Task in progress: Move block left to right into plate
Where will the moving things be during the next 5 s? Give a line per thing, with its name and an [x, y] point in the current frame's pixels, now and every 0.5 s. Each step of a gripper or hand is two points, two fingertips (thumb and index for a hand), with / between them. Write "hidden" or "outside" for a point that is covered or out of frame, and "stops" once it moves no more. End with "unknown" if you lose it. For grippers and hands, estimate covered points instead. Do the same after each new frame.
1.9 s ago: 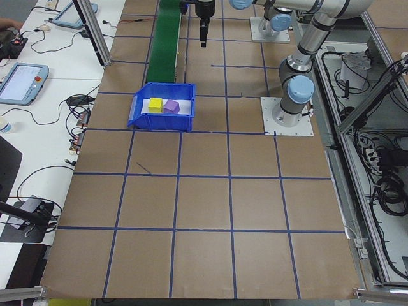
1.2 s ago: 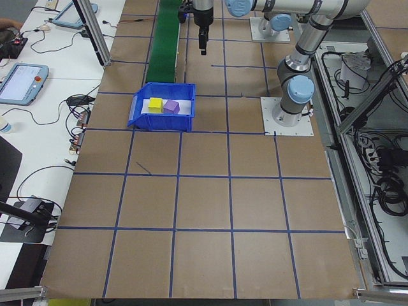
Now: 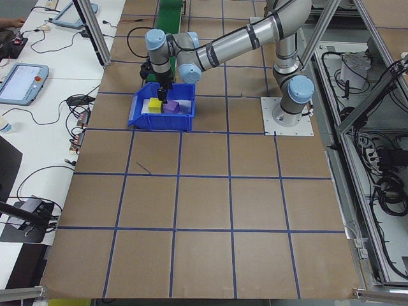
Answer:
purple block: [171, 107] [171, 107] [171, 107] [171, 107] [170, 99] [169, 90] [166, 76] [163, 63] stops
robot's left gripper: [165, 102]/[170, 89] [167, 105]/[172, 92] [167, 109]/[172, 95] [171, 109]/[172, 107] [171, 107]/[172, 104] [169, 87]/[170, 85] [166, 64]/[166, 62] [164, 63]/[164, 60] [164, 68]/[164, 56] [163, 65]/[163, 53] [157, 63]/[160, 52]

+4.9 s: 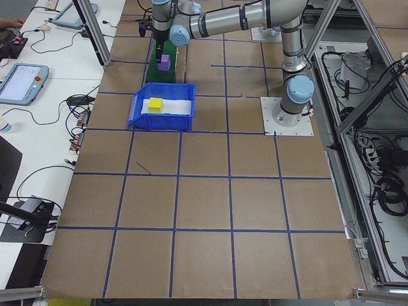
purple block: [164, 62] hidden hidden hidden hidden [166, 43] [166, 41] [167, 38] hidden hidden hidden
yellow block: [156, 106] [156, 106] [156, 106] [155, 106] [154, 105] [154, 105] [155, 92] [156, 76] [158, 67] [159, 66] [160, 64]
human hand: [20, 26]/[25, 22] [16, 20]/[19, 19] [11, 15]/[14, 17] outside outside outside outside outside outside outside [19, 30]/[16, 36]
robot's left gripper: [159, 61]/[161, 49] [152, 78]/[155, 67] [150, 99]/[153, 86] [151, 105]/[154, 92] [154, 107]/[155, 102] [153, 106]/[154, 103] [152, 93]/[153, 90] [155, 73]/[156, 70] [157, 65]/[158, 62] [159, 67]/[161, 58] [158, 63]/[161, 51]

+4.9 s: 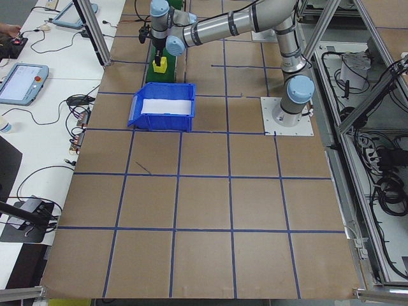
purple block: hidden hidden [169, 23] [169, 20] [170, 17] [170, 14] [171, 12] [171, 9] [171, 6] [172, 4] [172, 1]
yellow block: [160, 64] [161, 61] [161, 57] [162, 53] [162, 49] [163, 46] [163, 42] [164, 39] [164, 35] [165, 32] [165, 28]
robot's left gripper: [158, 66]/[161, 53] [162, 58]/[165, 46] [177, 61]/[179, 49] [185, 57]/[187, 45] [191, 52]/[192, 40] stops
robot's right gripper: outside [193, 6]/outside [186, 14]/[188, 6] [176, 5]/outside outside [170, 2]/[172, 1] [169, 3]/[172, 3] [168, 4]/[172, 4] [169, 5]/[173, 5] [172, 8]/[173, 7] [173, 4]/[175, 3]

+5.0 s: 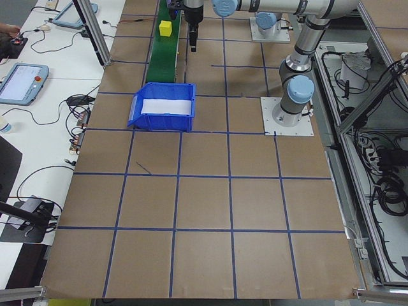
yellow block: [165, 28] [166, 25] [166, 22] [167, 19] [167, 16] [168, 13] [168, 10] [168, 7] [169, 5] stops
robot's right gripper: [173, 3]/[175, 2] outside outside outside outside outside outside outside outside [167, 4]/[170, 2] [169, 4]/[170, 3]

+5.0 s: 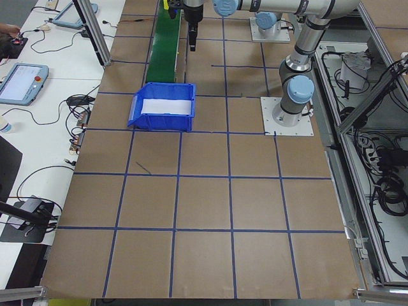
robot's right gripper: [169, 4]/[170, 2] outside outside outside outside outside outside outside outside outside outside

